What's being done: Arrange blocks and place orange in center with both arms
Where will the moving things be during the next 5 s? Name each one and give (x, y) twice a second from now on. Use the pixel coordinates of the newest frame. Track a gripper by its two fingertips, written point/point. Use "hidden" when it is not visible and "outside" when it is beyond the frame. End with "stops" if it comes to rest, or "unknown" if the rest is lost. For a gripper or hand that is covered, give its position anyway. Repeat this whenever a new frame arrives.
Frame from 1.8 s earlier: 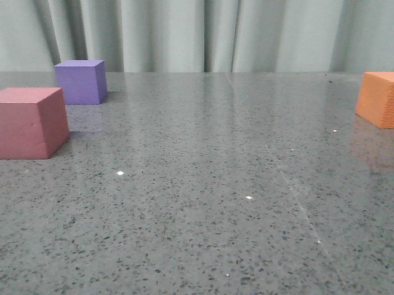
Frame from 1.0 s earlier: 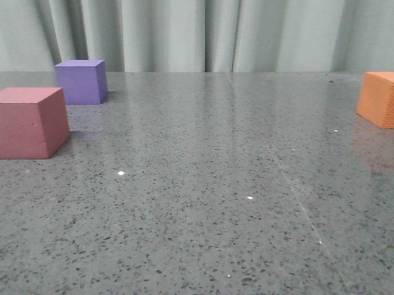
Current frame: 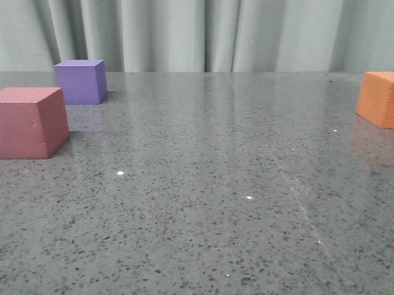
orange foam block: (392, 99) (392, 99) (392, 99) (392, 99) (392, 99) (392, 99) (386, 93) (356, 60) (279, 47) (214, 85) (203, 95)
robot's right gripper: outside outside outside outside (386, 31)/outside (377, 65)/outside (375, 95)/outside (365, 75)/outside (253, 28)/(289, 36) (185, 81)/(219, 84) (188, 89)/(223, 91)

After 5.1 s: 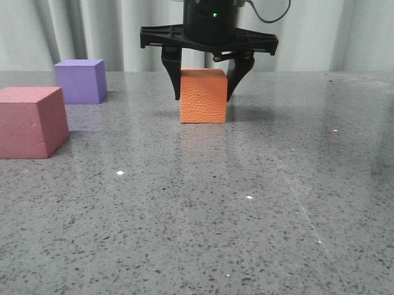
robot's right gripper: (188, 90)/(225, 92) (181, 66)/(224, 69) outside outside outside outside outside outside outside outside outside

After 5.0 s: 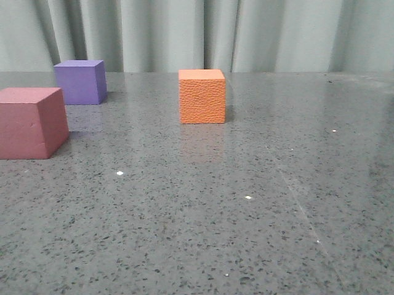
robot's left gripper: outside outside outside outside outside outside outside outside (168, 4)/outside (179, 19)/(227, 14) (177, 62)/(223, 60)

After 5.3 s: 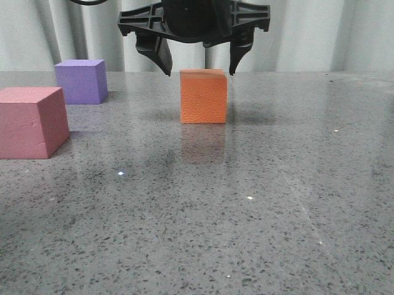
orange foam block: (203, 96) (203, 96) (201, 82) (127, 65) (53, 48) (48, 65) (60, 90) (62, 95) stops
robot's left gripper: (180, 65)/(226, 63) (185, 97)/(229, 96) (191, 84)/(220, 83) outside (28, 39)/(59, 37) (52, 74)/(80, 72) (57, 96)/(84, 95) (53, 95)/(86, 95) (35, 62)/(86, 59) outside outside

